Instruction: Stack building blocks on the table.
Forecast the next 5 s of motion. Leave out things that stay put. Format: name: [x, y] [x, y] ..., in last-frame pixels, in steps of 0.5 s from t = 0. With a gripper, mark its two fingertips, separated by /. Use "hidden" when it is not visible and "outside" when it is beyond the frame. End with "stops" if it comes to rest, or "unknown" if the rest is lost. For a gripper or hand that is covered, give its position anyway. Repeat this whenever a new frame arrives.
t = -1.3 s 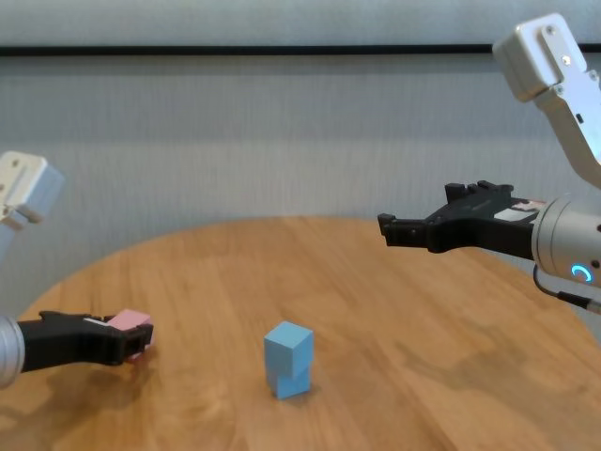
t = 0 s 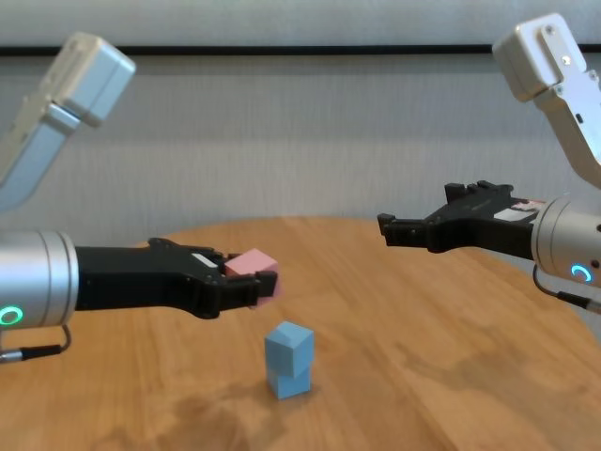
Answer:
pink cube: [252, 278] [285, 298] [282, 305] [284, 305] [287, 310] [283, 315] [285, 316] stops
robot's left gripper: [252, 253]/[273, 266] [278, 274]/[298, 290] [281, 284]/[299, 301] [286, 283]/[303, 300] [288, 289]/[305, 307] [285, 292]/[302, 310] [287, 291]/[305, 309] [289, 292]/[306, 309] [289, 294]/[306, 312] [287, 291]/[309, 314] [282, 283]/[317, 320]

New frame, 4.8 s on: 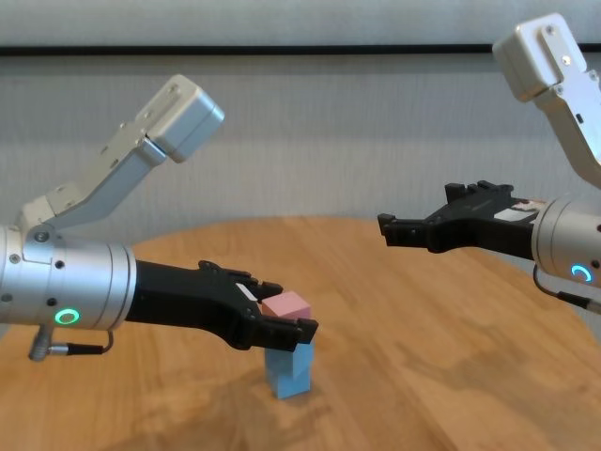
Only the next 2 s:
robot's left gripper: [284, 287]/[314, 318] [282, 274]/[324, 316] [278, 213]/[327, 244] [213, 142]/[272, 161] [190, 130]/[251, 150]

